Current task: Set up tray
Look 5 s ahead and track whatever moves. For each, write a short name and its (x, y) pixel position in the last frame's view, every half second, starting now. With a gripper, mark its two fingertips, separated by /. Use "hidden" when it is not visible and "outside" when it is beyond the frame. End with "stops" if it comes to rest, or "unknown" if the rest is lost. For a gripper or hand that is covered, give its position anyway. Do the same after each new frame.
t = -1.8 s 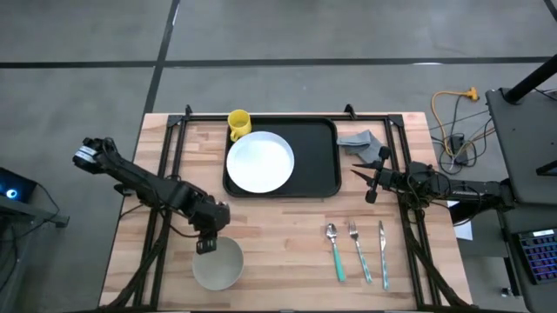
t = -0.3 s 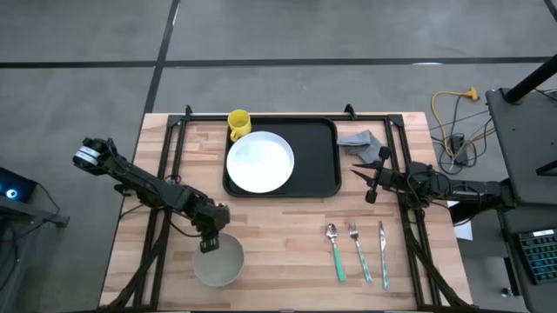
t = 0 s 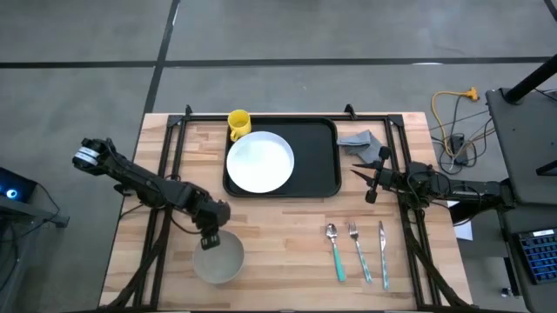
grey bowl: (218, 256) (225, 246) (236, 228) (245, 210) (252, 195) (259, 167) (259, 165) (259, 163) stops
robot's left gripper: (218, 235)/(218, 235) (223, 224)/(223, 224) (231, 206)/(231, 206) (237, 190)/(237, 190) (241, 178)/(241, 178) (243, 155)/(243, 155) stops

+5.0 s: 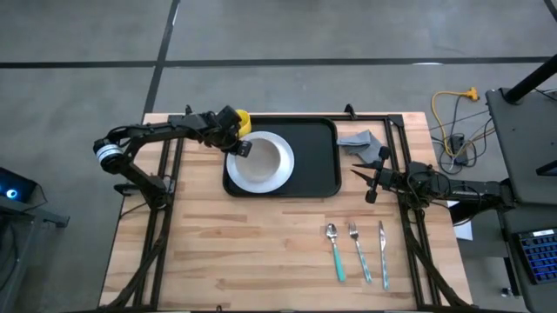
robot's left gripper: (242, 151)/(242, 151) (244, 150)/(244, 150) (243, 149)/(244, 150) (241, 150)/(244, 151) (239, 139)/(242, 140) (236, 134)/(239, 135) (249, 147)/(251, 150) (248, 157)/(248, 160) (230, 174)/(229, 178) (214, 184)/(210, 187) (206, 178)/(203, 182)

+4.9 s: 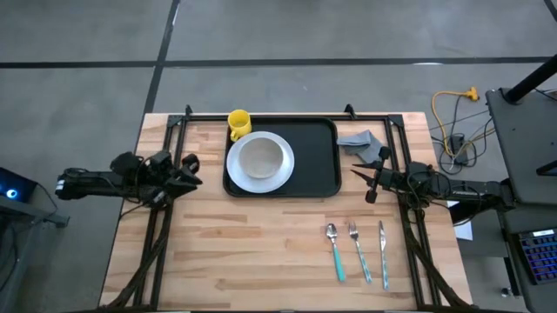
robot's left gripper: (205, 181)/(201, 185) (209, 175)/(207, 179) (214, 181)/(213, 185) (220, 187)/(219, 192) (223, 192)/(222, 197) stops
robot's right gripper: (350, 169)/(351, 166) (350, 169)/(351, 166) (350, 169)/(351, 165) (350, 169)/(351, 166) (351, 168)/(352, 165) (351, 166)/(352, 163) (353, 162)/(354, 159) (363, 154)/(364, 151) (365, 150)/(366, 147) (370, 145)/(368, 145) (378, 132)/(377, 133)

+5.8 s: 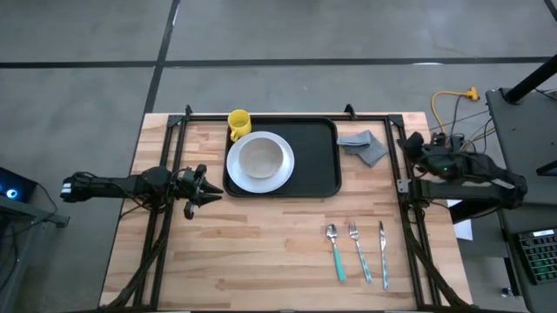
grey cloth napkin: (363, 147) (363, 147) (363, 147) (363, 147) (363, 147) (363, 147) (363, 147) (363, 147) (363, 147) (362, 147) (353, 127)
robot's right gripper: (397, 140)/(398, 142) (390, 143)/(393, 147) (378, 144)/(383, 153) (372, 139)/(379, 148) (363, 138)/(371, 145) (356, 139)/(364, 146) (361, 145)/(369, 150) (364, 139)/(371, 143) (361, 142)/(368, 146) (360, 140)/(362, 141) (350, 119)/(350, 119)

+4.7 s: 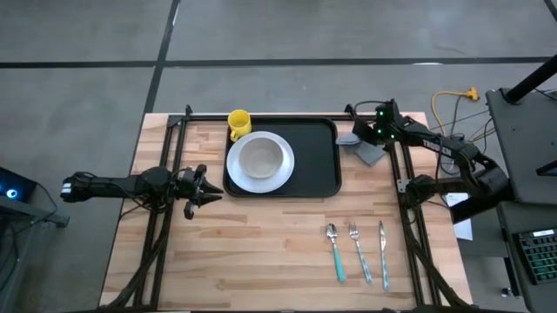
grey cloth napkin: (362, 146) (345, 110) (325, 112) (305, 114) (309, 149) (310, 162) (311, 167) stops
robot's right gripper: (358, 137)/(358, 137) (348, 95)/(348, 95) (324, 74)/(324, 74) (309, 104)/(309, 104) (317, 146)/(317, 146) (318, 166)/(318, 166) (317, 166)/(320, 171) (323, 170)/(331, 175) (324, 149)/(332, 144) (314, 161)/(316, 149) (315, 167)/(315, 156)

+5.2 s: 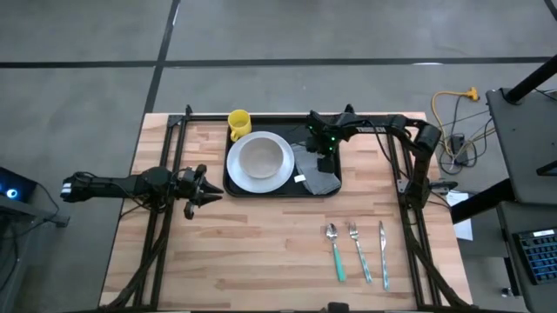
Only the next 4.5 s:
robot's right gripper: (318, 165)/(318, 154) (321, 159)/(324, 149) (324, 156)/(328, 147) (321, 147)/(326, 137) (328, 155)/(338, 150) (337, 174)/(349, 169) (356, 206)/(368, 204) (356, 238)/(369, 234) (355, 259)/(368, 255) (354, 278)/(365, 273)

